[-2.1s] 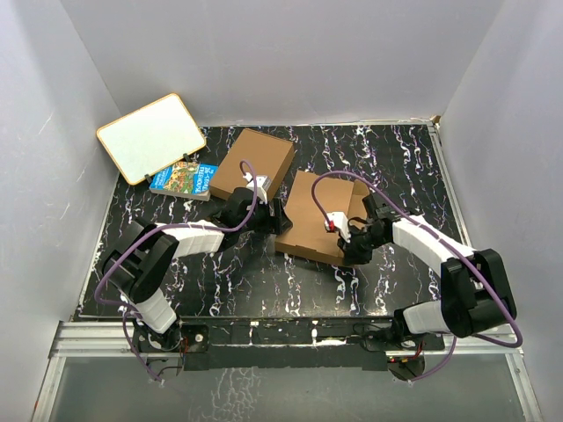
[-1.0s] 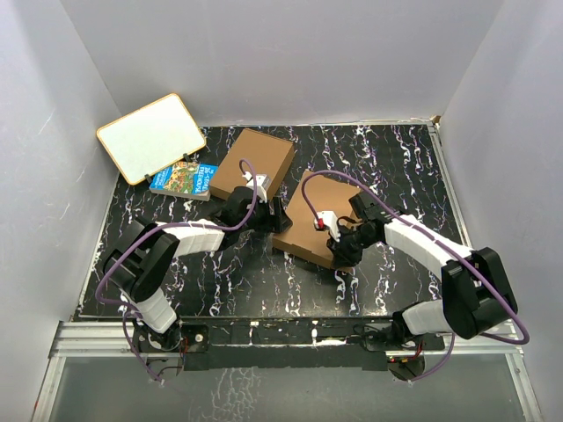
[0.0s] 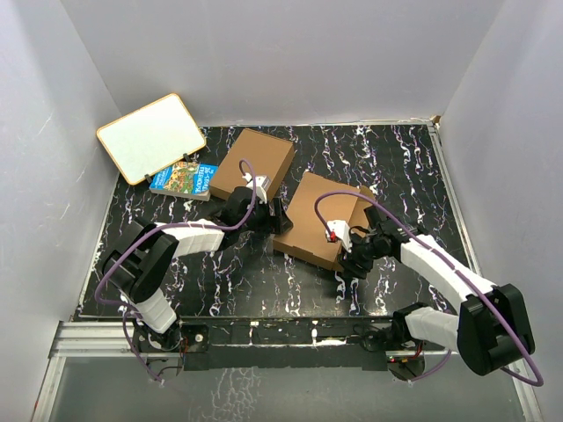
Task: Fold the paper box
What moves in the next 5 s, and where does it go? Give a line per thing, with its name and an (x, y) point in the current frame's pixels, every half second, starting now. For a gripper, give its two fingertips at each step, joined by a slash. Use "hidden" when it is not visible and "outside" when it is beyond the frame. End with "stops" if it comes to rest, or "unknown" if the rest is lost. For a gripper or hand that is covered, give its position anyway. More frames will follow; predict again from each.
robot's left gripper: (273, 224)/(292, 225) (274, 224)/(292, 225) (274, 224)/(293, 225) (275, 224)/(294, 225) (275, 223)/(294, 224) (264, 201)/(285, 203) (263, 248)/(266, 248) (275, 240)/(278, 240) (279, 219)/(284, 219) (295, 197)/(300, 198) (296, 183)/(307, 185)
robot's right gripper: (342, 274)/(345, 261) (342, 270)/(343, 268) (337, 266)/(337, 265) (328, 268)/(329, 267) (323, 266)/(324, 262) (340, 236)/(347, 222) (361, 173)/(362, 172) (357, 194)/(358, 193) (376, 224)/(376, 223) (370, 252)/(370, 251) (356, 263)/(356, 261)

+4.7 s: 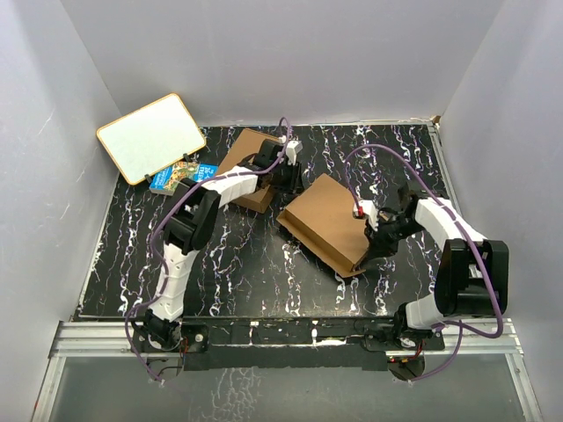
robot's left gripper: (299, 193)/(305, 194) (284, 176)/(301, 180) (260, 172)/(283, 181) (269, 219)/(283, 220) (291, 229)/(302, 228) (300, 229)/(312, 228) (302, 225)/(316, 224) (282, 224)/(295, 238) (310, 272)/(309, 297) (320, 274)/(320, 291) (321, 276)/(321, 285)
robot's right gripper: (366, 257)/(366, 256) (355, 263)/(355, 261) (356, 253)/(357, 248) (369, 205)/(376, 198) (382, 204)/(383, 204) (381, 226)/(382, 225) (378, 241)/(381, 238) (369, 227)/(379, 216) (361, 233)/(368, 224) (363, 230)/(370, 221) (364, 228)/(372, 219)

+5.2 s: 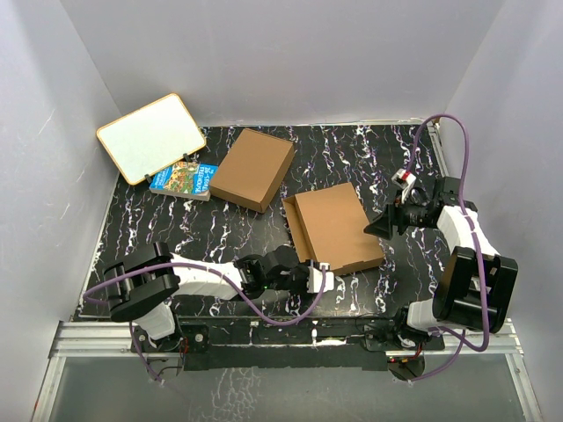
robot's left gripper: (321, 276)/(321, 285) (321, 278)/(321, 284) (321, 281)/(321, 283) (318, 282)/(318, 284) (317, 282)/(318, 284) (314, 282)/(314, 283) (310, 277)/(311, 279) (306, 278)/(307, 279) stops

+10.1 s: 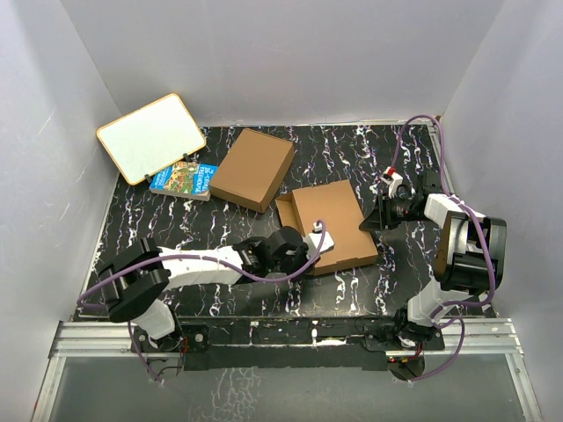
robot's left gripper: (311, 266)/(313, 269) (298, 250)/(316, 267) (278, 271)/(299, 262) (292, 270)/(313, 260) (304, 270)/(320, 261) (310, 269)/(317, 265) (310, 268)/(317, 264) (298, 267)/(314, 264) (294, 280)/(294, 281) (318, 271)/(319, 272) (315, 269)/(320, 277)

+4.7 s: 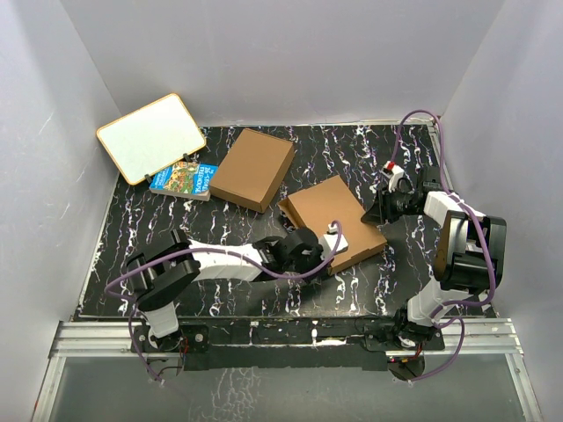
brown cardboard box with flap: (333, 225) (329, 229) (329, 229) (330, 229) (329, 230) (330, 231) stops
robot's left gripper: (325, 269)/(326, 271) (289, 256)/(304, 270) (264, 225)/(285, 216) (272, 217)/(291, 204) (277, 215)/(291, 204) (285, 206)/(288, 204) (275, 220)/(293, 213) (271, 231)/(282, 237) (295, 293)/(296, 301) (308, 292)/(309, 296) (315, 287)/(315, 289)
robot's right gripper: (361, 219)/(366, 217) (358, 224)/(366, 220) (353, 193)/(365, 188) (338, 195)/(345, 195) (336, 196)/(341, 196) (334, 197)/(339, 197) (330, 199)/(336, 198) (348, 204)/(356, 192) (364, 244)/(368, 228) (378, 239)/(379, 233) (381, 243)/(381, 242)

